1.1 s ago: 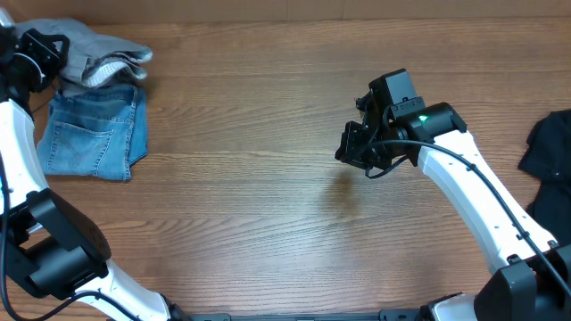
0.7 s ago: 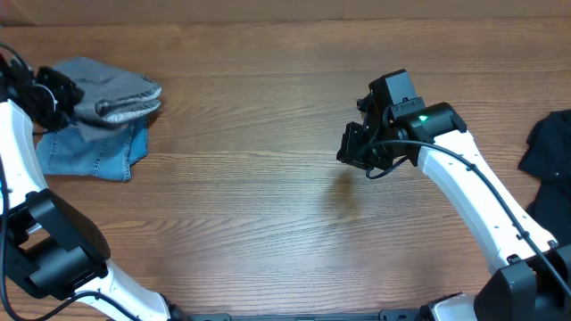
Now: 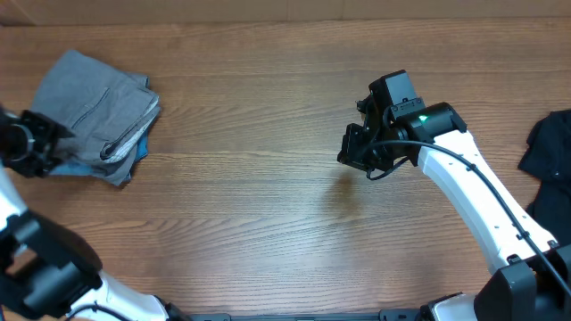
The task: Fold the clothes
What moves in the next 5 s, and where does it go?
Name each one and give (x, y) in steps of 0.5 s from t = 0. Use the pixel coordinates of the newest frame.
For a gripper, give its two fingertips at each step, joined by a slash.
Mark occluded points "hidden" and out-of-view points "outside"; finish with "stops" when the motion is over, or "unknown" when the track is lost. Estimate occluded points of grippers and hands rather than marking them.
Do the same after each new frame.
robot's left gripper: (60, 158)/(70, 135) (84, 121)/(84, 121) (120, 160)/(120, 160) (55, 139)/(56, 138) (77, 173)/(77, 172) (56, 130)/(66, 122) (118, 166)/(176, 169) (111, 169)/(171, 172) stops
robot's right gripper: (339, 159)/(340, 159) (342, 159)/(342, 159) (344, 164)/(344, 164) (344, 164)/(344, 164) (346, 169)/(346, 169) (347, 164)/(347, 164) (375, 109)/(388, 109) (376, 125)/(426, 122) (384, 132)/(436, 131) (444, 125)/(503, 128) (420, 174)/(470, 175)

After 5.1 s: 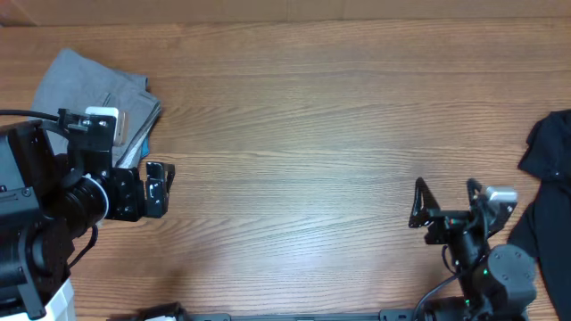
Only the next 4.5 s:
robot's left gripper: (112, 167)/(171, 169) (112, 167)/(171, 169) (112, 167)/(171, 169) (115, 167)/(173, 170) (126, 117)/(192, 138) (147, 165)/(206, 183) (166, 186)/(217, 200) (177, 191)/(223, 204) stops
robot's right gripper: (417, 181)/(466, 181) (402, 184)/(446, 181) stops

